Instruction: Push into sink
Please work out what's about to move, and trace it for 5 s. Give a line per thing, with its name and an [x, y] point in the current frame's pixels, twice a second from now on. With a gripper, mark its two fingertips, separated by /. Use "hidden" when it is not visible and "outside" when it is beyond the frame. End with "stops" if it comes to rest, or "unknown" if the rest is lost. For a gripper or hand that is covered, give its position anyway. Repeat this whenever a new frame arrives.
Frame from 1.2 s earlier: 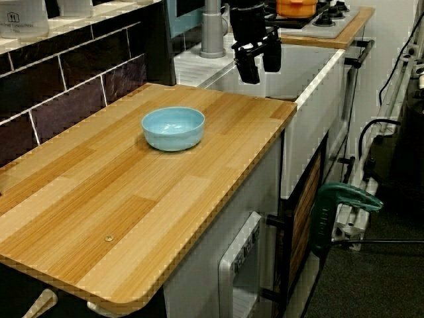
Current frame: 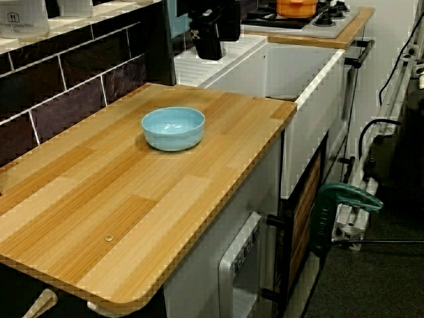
light blue bowl: [173, 129] [173, 129] [173, 129] [173, 129] [173, 129] [194, 114] [212, 100] [223, 90] hidden hidden hidden
black robot gripper: [213, 58]/[230, 40] [188, 84]/[211, 66] [164, 110]/[191, 91] [153, 133]/[180, 112] [152, 155]/[175, 131] [173, 139]/[195, 115] [190, 120]/[210, 99] [204, 99]/[221, 85] [229, 91]/[246, 79] [240, 88]/[256, 77] [240, 89]/[257, 78]

